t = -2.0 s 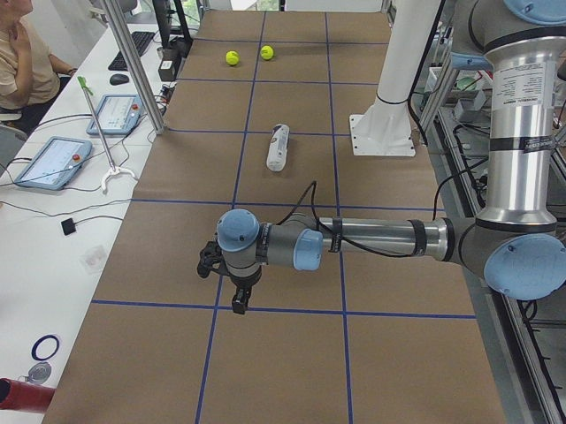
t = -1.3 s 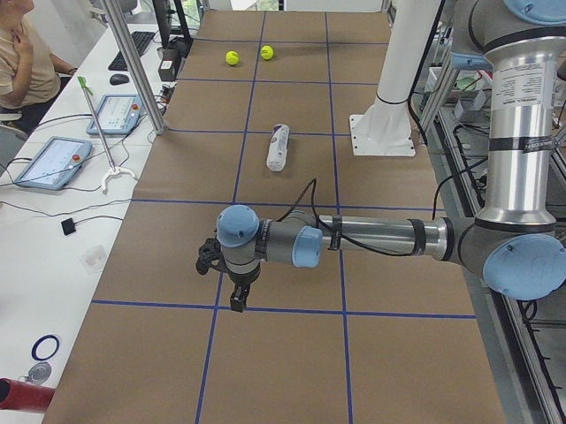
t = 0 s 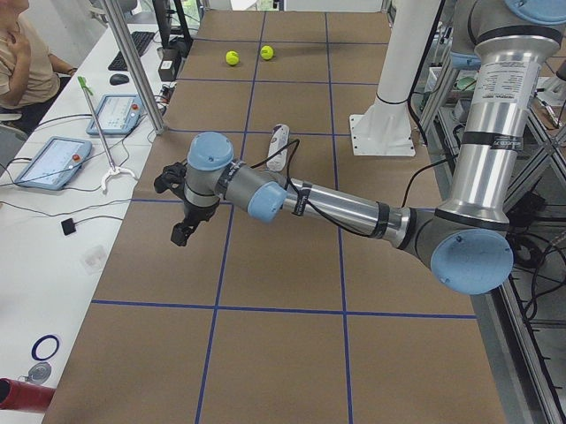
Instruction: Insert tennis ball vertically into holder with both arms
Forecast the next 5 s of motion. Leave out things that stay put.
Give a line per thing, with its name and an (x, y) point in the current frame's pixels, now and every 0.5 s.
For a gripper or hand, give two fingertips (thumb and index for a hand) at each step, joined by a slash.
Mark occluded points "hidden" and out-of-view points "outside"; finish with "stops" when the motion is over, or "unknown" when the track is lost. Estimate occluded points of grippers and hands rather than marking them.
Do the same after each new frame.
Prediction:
human hand on the left: (9, 39)/(10, 31) (8, 38)/(9, 30) (8, 37)/(8, 28) (8, 37)/(8, 27) (7, 36)/(9, 26) (6, 34)/(9, 23) (5, 31)/(10, 20) (4, 31)/(10, 19) (5, 31)/(10, 20) (6, 32)/(11, 21) (24, 36)/(30, 28)
robot's left gripper: (182, 241)/(204, 220) (182, 197)/(206, 182) (197, 131)/(222, 125) (227, 110)/(250, 106) (246, 110)/(268, 108) (257, 118)/(278, 121) (268, 122)/(288, 125) (271, 123)/(291, 126) (271, 128)/(291, 130) (270, 134)/(289, 136) (269, 135)/(288, 138)

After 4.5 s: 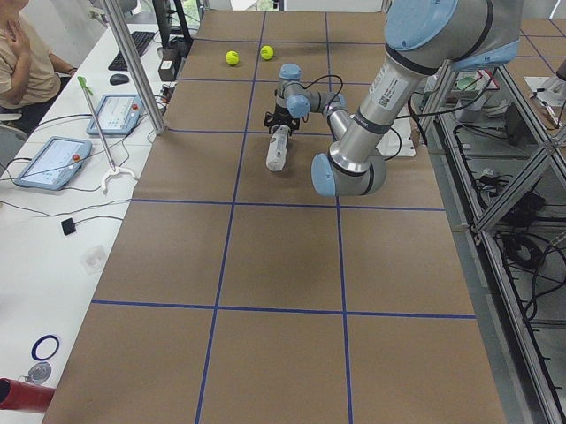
clear tennis ball can with white label: (278, 148) (276, 140) (275, 133) (273, 120) (272, 102) (270, 84) (266, 89) (263, 98) (264, 112) stops
human hand on the left: (5, 32)/(11, 20) (23, 36)/(30, 28) (40, 40)/(49, 35) (44, 61)/(51, 60) (34, 101)/(36, 104) (23, 140)/(22, 148) (21, 144)/(18, 153) (21, 146)/(16, 155) (21, 145)/(17, 153) (23, 143)/(20, 151) (25, 141)/(22, 149)
human hand on the right: (73, 72)/(78, 71) (73, 72)/(78, 71) (73, 72)/(78, 71) (73, 72)/(78, 71) (73, 72)/(78, 71) (73, 72)/(78, 71) (73, 72)/(78, 71) (70, 72)/(76, 72) (61, 69)/(64, 74) (39, 46)/(36, 51) (17, 24)/(7, 27)
robot's left gripper: (270, 133)/(289, 136) (269, 135)/(288, 138) (270, 130)/(285, 133) (264, 100)/(279, 103) (263, 69)/(279, 70) (263, 55)/(279, 54) (256, 66)/(272, 64) (254, 80)/(270, 77) (257, 84)/(275, 81) (255, 85)/(273, 81) (247, 80)/(267, 75)

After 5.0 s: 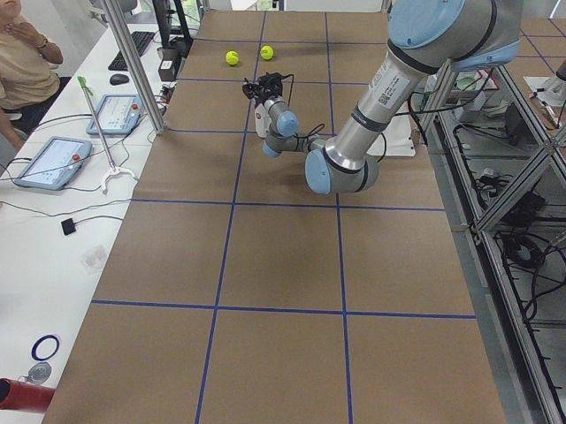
robot's left gripper: (246, 80)/(266, 75) (243, 79)/(263, 73) (244, 96)/(265, 92) (249, 117)/(270, 113) (258, 112)/(278, 108) (255, 106)/(275, 103) (252, 105)/(272, 103) stops
robot's right gripper: (276, 10)/(274, 2) (276, 10)/(274, 2) (276, 10)/(274, 2) (276, 10)/(274, 2) (276, 10)/(275, 3) (276, 10)/(275, 3) (276, 10)/(275, 3) (276, 10)/(274, 2) (275, 10)/(274, 2) (271, 20)/(271, 14) (267, 43)/(267, 37)

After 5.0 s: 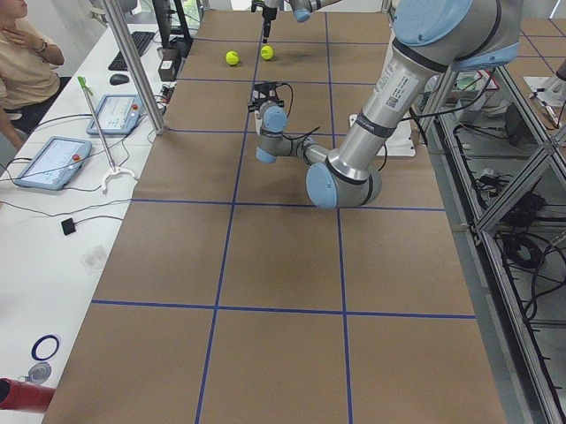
yellow tennis ball: (266, 53) (266, 53) (266, 53) (264, 53) (253, 56) (250, 56) (251, 59) (256, 68) (261, 76) (262, 87) (261, 96)
robot's right gripper: (266, 45)/(267, 38) (265, 55)/(266, 47) (266, 59)/(267, 50) (263, 58)/(263, 53) (244, 62)/(246, 59) (237, 59)/(242, 59) (247, 63)/(254, 62) (256, 76)/(263, 73) (258, 81)/(265, 78) stops

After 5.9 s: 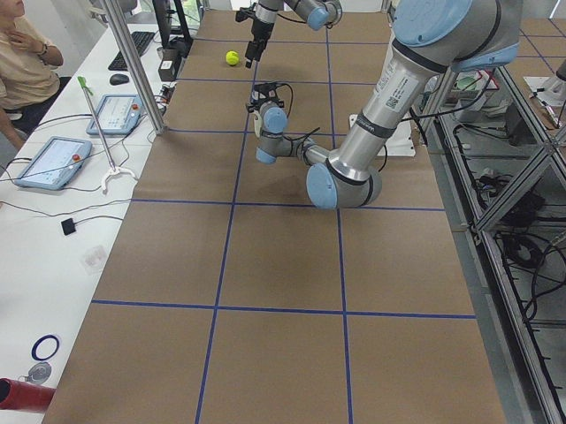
yellow tennis ball: (232, 58) (232, 58) (232, 58) (232, 58) (232, 58) (231, 59) (228, 60) (226, 61) (225, 62) (234, 65) (243, 67)
human hand on the right: (17, 32)/(8, 34) (17, 31)/(7, 34) (16, 31)/(7, 33) (16, 30)/(6, 32) (16, 30)/(6, 31) (16, 30)/(6, 30) (16, 28)/(7, 29) (16, 26)/(7, 27) (16, 24)/(8, 25) (17, 22)/(10, 24) (18, 20)/(12, 22)
robot's right gripper: (245, 62)/(253, 56) (235, 44)/(239, 35) (224, 42)/(225, 33) (224, 47)/(224, 39) (230, 54)/(230, 45) (234, 62)/(234, 52) (236, 65)/(235, 56) (228, 63)/(229, 56) (226, 70)/(228, 66) (235, 69)/(239, 71) (245, 74)/(250, 74)

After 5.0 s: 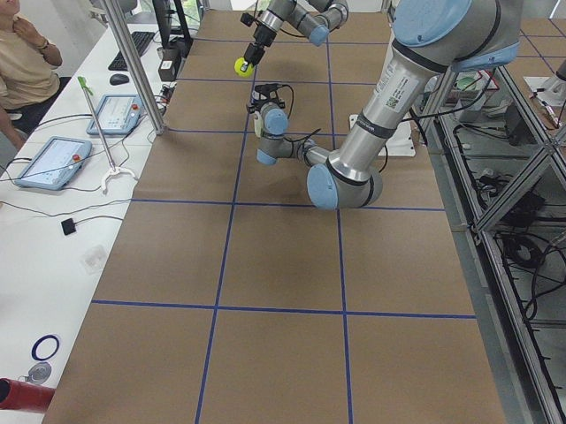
yellow tennis ball: (243, 67) (250, 72) (257, 77) (259, 85) (259, 94) (259, 94) (260, 94) (260, 97) (261, 107) (261, 112) (261, 114)
human hand on the right: (19, 19)/(12, 22) (25, 14)/(15, 19) (30, 8)/(17, 16) (23, 14)/(11, 20) (12, 23)/(3, 26) stops
robot's left gripper: (253, 103)/(273, 100) (252, 102)/(272, 100) (251, 102)/(272, 100) (251, 102)/(272, 100) (251, 103)/(271, 100) (251, 103)/(272, 100) (252, 103)/(272, 101) (252, 103)/(272, 101) (253, 103)/(273, 101) (253, 100)/(273, 97) (251, 90)/(271, 88)
robot's right gripper: (245, 75)/(250, 75) (254, 83)/(260, 81) (258, 86)/(264, 82) (259, 83)/(267, 78) (260, 83)/(267, 77) (261, 82)/(267, 76) (262, 84)/(262, 84) (262, 88)/(262, 88) (263, 82)/(263, 82) (249, 60)/(254, 57) (236, 36)/(241, 31)

